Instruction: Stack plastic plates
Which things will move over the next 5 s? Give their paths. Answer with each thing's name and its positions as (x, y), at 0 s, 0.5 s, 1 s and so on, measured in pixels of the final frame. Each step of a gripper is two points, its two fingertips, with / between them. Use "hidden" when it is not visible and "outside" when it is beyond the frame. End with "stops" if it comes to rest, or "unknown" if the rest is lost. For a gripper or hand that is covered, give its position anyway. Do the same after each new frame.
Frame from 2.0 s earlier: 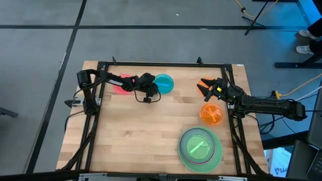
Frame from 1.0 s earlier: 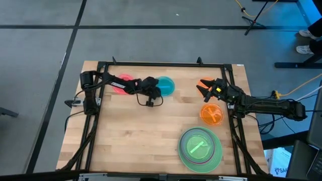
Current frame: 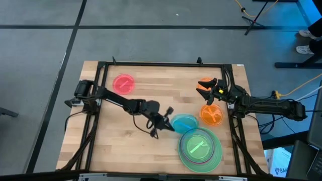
teal plastic plate: (185, 123) (191, 132) (198, 140) (197, 144) stops
robot's left gripper: (174, 131)/(174, 131) (185, 148)/(185, 148) (188, 147)/(188, 148) (185, 140)/(183, 144) (172, 131)/(170, 135) (155, 110)/(154, 115) (140, 98)/(140, 101) (130, 93)/(131, 96) (127, 91)/(129, 94) stops

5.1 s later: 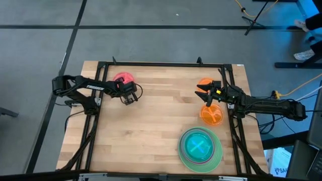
pink plastic plate: (124, 82) (131, 83) (147, 92) (166, 111) (178, 124) (194, 140) (194, 145) stops
robot's left gripper: (128, 91)/(128, 91) (134, 93)/(134, 93) (146, 100)/(146, 100) (160, 120)/(160, 120) (170, 133)/(170, 133) (183, 145)/(183, 146) (186, 146)/(185, 148) (177, 135)/(175, 139) (160, 123)/(159, 127) (159, 117)/(158, 121) (158, 118)/(158, 122)
robot's right gripper: (195, 92)/(197, 86) (195, 92)/(197, 86) (195, 91)/(197, 86) (195, 91)/(197, 86) (195, 91)/(197, 85) (195, 91)/(197, 86) (195, 92)/(197, 86) (195, 92)/(197, 87) (191, 91)/(194, 86) (193, 94)/(199, 89) (195, 95)/(201, 91)

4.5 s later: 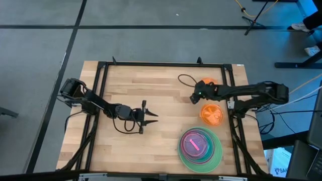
orange plastic plate: (208, 86) (208, 86) (209, 85) (204, 86) (190, 100) (188, 129) (194, 140) (196, 139) (197, 142) stops
robot's right gripper: (193, 94)/(199, 89) (195, 95)/(201, 91) (200, 91)/(201, 91) (198, 90)/(198, 90) (188, 104)/(188, 104) (193, 140)/(193, 140) (201, 149)/(201, 149) (200, 147)/(200, 147) (200, 148)/(200, 146) (201, 150)/(200, 144) (195, 136)/(195, 131)

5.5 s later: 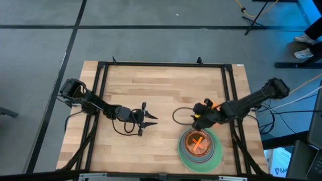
orange divided plastic plate: (211, 114) (211, 114) (211, 114) (211, 114) (211, 114) (211, 114) (208, 108) (204, 105) (201, 120) (198, 134) (196, 142)
robot's right gripper: (191, 116)/(194, 111) (195, 109)/(198, 105) (196, 108)/(199, 104) (196, 110)/(199, 107) (197, 114)/(201, 111) (199, 116)/(202, 112) (200, 113)/(200, 113) (199, 110)/(199, 110) (194, 121)/(194, 121) (197, 143)/(197, 143) (197, 157)/(197, 157)

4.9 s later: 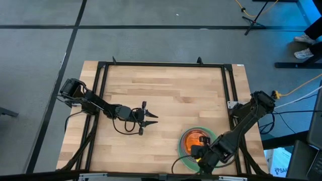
robot's left gripper: (158, 118)/(158, 122) (159, 118)/(158, 122) (155, 106)/(155, 111) (153, 102)/(153, 103) (144, 104)/(144, 104) (139, 103)/(139, 103) (135, 103)/(135, 103) (131, 101)/(131, 101) (130, 101)/(130, 101) (127, 101)/(127, 101) (127, 101)/(127, 101)
robot's right gripper: (197, 158)/(197, 158) (196, 155)/(197, 151) (190, 142)/(189, 137) (179, 110)/(179, 108) (187, 102)/(187, 102) (196, 101)/(196, 101) (199, 102)/(199, 102) stops

